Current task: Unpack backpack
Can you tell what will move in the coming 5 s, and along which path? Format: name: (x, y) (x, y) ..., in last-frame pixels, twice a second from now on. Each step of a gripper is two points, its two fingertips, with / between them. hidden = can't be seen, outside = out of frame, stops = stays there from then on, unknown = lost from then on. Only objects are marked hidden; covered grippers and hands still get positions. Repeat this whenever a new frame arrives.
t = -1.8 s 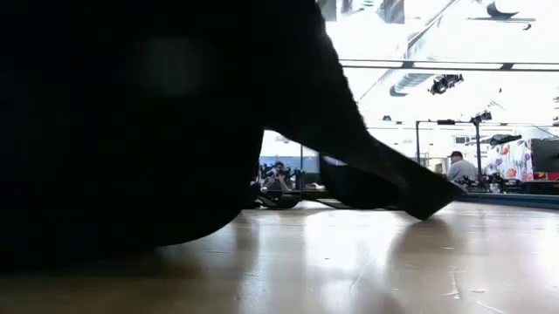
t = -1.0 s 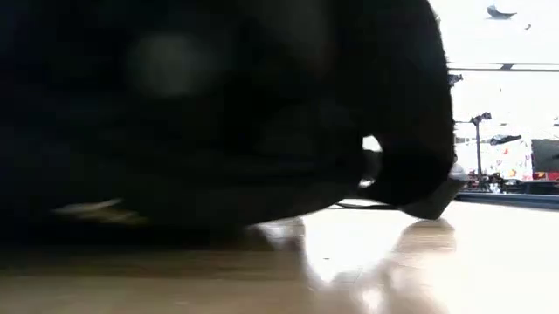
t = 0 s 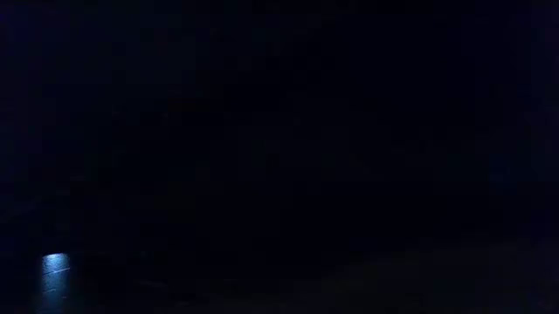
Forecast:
black fabric backpack: (279, 140) (279, 140) (279, 140) (279, 132) (279, 141) (279, 153) (279, 153) (279, 157) (279, 172) stops
robot's right gripper: outside (197, 17)/(224, 37) (175, 119)/(188, 123) (153, 5)/(153, 6) (148, 11)/(154, 18) outside outside outside (453, 79)/(451, 80) (311, 6)/(314, 15) (240, 100)/(251, 106)

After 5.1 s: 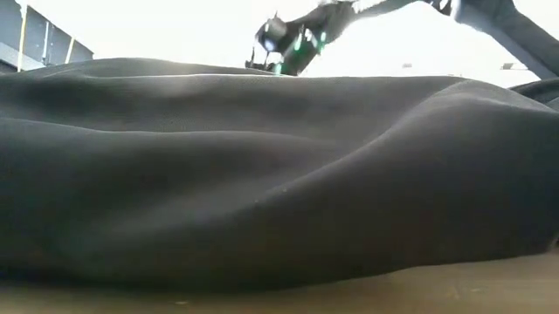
black fabric backpack: (279, 174) (279, 174) (279, 174) (279, 175) (279, 176) (279, 177) (279, 179) (279, 182) (279, 186) stops
robot's left gripper: outside (163, 21)/(170, 13) (186, 41)/(187, 40) (226, 136)/(227, 135) (231, 186)/(236, 184) (278, 159)/(281, 151) (235, 147)/(236, 144) (235, 182)/(235, 182) (245, 204)/(245, 204) (248, 206)/(248, 206) (255, 206)/(255, 206)
robot's right gripper: (237, 118)/(250, 124) (242, 166)/(243, 166) (263, 115)/(263, 115) (329, 49)/(329, 49) (349, 37)/(349, 37) (354, 47)/(354, 47) (314, 113)/(314, 113) (292, 159)/(299, 167) (296, 174)/(308, 187) (304, 181)/(316, 194) (295, 176)/(300, 186)

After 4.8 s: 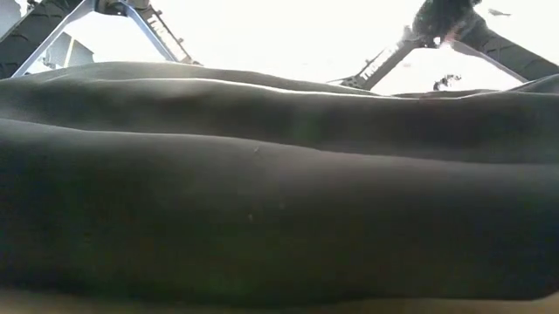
black fabric backpack: (279, 190) (279, 189) (279, 188) (279, 188) (279, 182) (279, 173) (279, 173) (281, 172) (283, 172) (300, 167) (310, 166)
robot's left gripper: (252, 206)/(252, 206) (257, 177)/(257, 177) (230, 81)/(230, 81) (190, 59)/(190, 59) (138, 29)/(138, 29) (130, 17)/(130, 17) outside outside outside (60, 31)/(60, 31) outside
robot's right gripper: (295, 177)/(306, 193) (303, 169)/(304, 170) (318, 96)/(318, 97) outside (277, 95)/(278, 95) (274, 133)/(276, 129) (281, 53)/(284, 59) (120, 20)/(158, 58) (159, 114)/(166, 120) (331, 103)/(331, 104) outside

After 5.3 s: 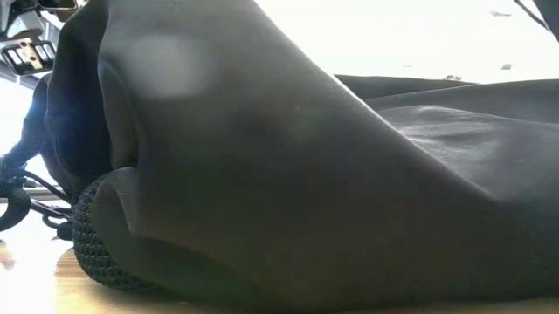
black fabric backpack: (310, 169) (312, 167) (322, 159) (323, 158) (324, 162) (329, 169) (297, 171) (288, 128) (287, 121) stops
robot's left gripper: outside (27, 53)/(27, 52) (14, 73)/(12, 70) (80, 67)/(46, 33) (121, 110)/(88, 76) (160, 164)/(147, 153) (94, 205)/(94, 205) (67, 74)/(67, 74) (71, 52)/(71, 52) (63, 84)/(63, 84) (88, 55)/(88, 55)
robot's right gripper: outside (115, 103)/(128, 105) (147, 57)/(147, 57) (163, 6)/(163, 6) (165, 13)/(165, 13) (151, 28)/(151, 28) (287, 84)/(287, 84) (137, 11)/(137, 12) outside/(167, 12) outside outside/(120, 1)

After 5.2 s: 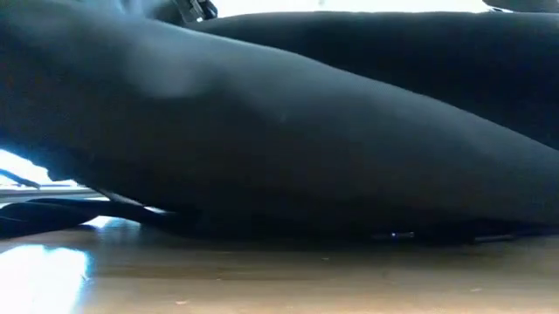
black fabric backpack: (293, 120) (293, 119) (293, 120) (293, 123) (293, 126) (288, 131) (284, 137) (284, 134) (280, 150) (279, 155) (279, 156)
robot's left gripper: (89, 42)/(89, 42) (95, 58)/(95, 58) (86, 50)/(86, 50) (86, 53)/(86, 53) (83, 67)/(83, 67) (66, 106)/(66, 106) (62, 72)/(62, 72) (72, 58)/(72, 58) (61, 105)/(61, 105) (56, 115)/(56, 115) (53, 139)/(53, 139)
robot's right gripper: (104, 11)/(132, 35) (118, 25)/(121, 27) outside outside/(107, 20) (92, 12)/(95, 15) (78, 0)/(80, 2) outside (77, 1)/(112, 36) (82, 50)/(95, 62) (35, 53)/(62, 74) (64, 60)/(64, 60)

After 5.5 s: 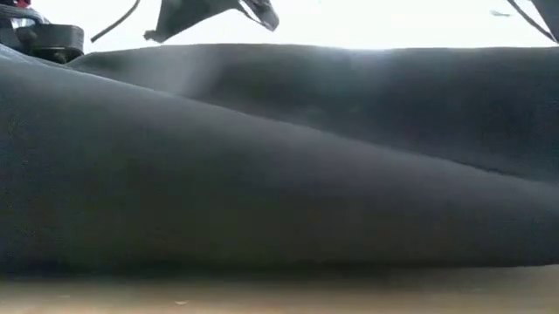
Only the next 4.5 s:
robot's left gripper: (21, 166)/(21, 166) outside (18, 88)/(18, 88) (28, 78)/(28, 78) (23, 90)/(23, 90) (11, 127)/(11, 127) (18, 144)/(18, 144) outside outside (56, 42)/(40, 30)
robot's right gripper: (162, 32)/(162, 32) (318, 76)/(318, 76) (149, 6)/(149, 6) (127, 27)/(152, 56) (153, 84)/(175, 101) (125, 130)/(136, 135) (140, 166)/(141, 166) (154, 73)/(154, 73) (260, 99)/(260, 99) (207, 41)/(207, 41)

